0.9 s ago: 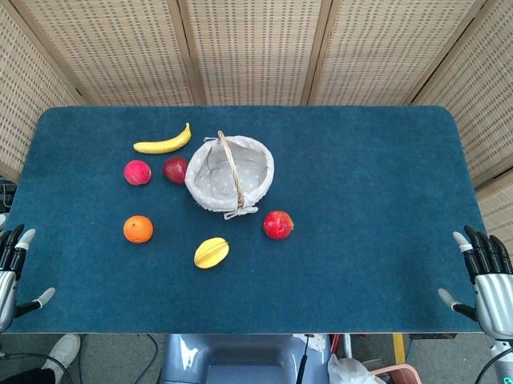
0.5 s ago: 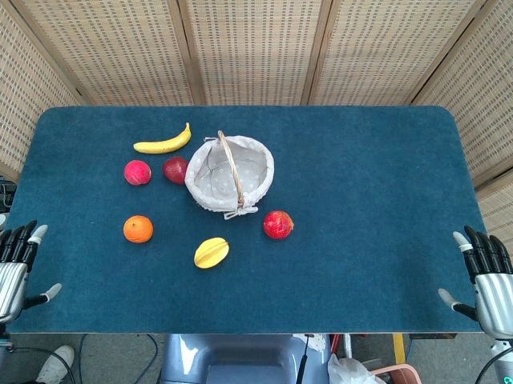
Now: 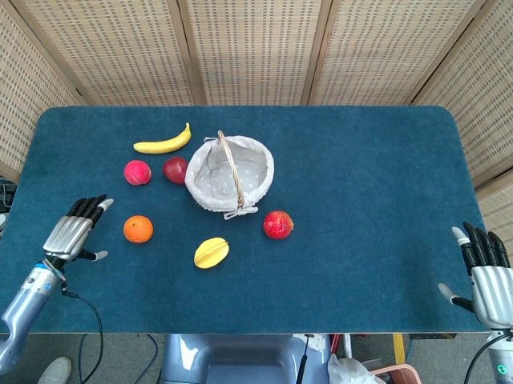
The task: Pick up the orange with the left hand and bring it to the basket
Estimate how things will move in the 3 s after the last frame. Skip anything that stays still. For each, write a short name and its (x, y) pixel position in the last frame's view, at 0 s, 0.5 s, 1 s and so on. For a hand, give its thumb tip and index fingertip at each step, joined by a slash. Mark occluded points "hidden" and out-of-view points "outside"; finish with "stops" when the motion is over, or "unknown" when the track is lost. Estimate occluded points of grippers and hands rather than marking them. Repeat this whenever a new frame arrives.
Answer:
orange: (138, 229) (138, 228) (136, 201) (166, 172) (210, 174) (232, 184) (232, 184)
left robot hand: (107, 253)/(112, 200) (130, 246)/(136, 210) (139, 217)/(142, 185) (169, 189)/(171, 156) (193, 180)/(191, 134) (149, 193)/(137, 132) (77, 213)/(57, 151)

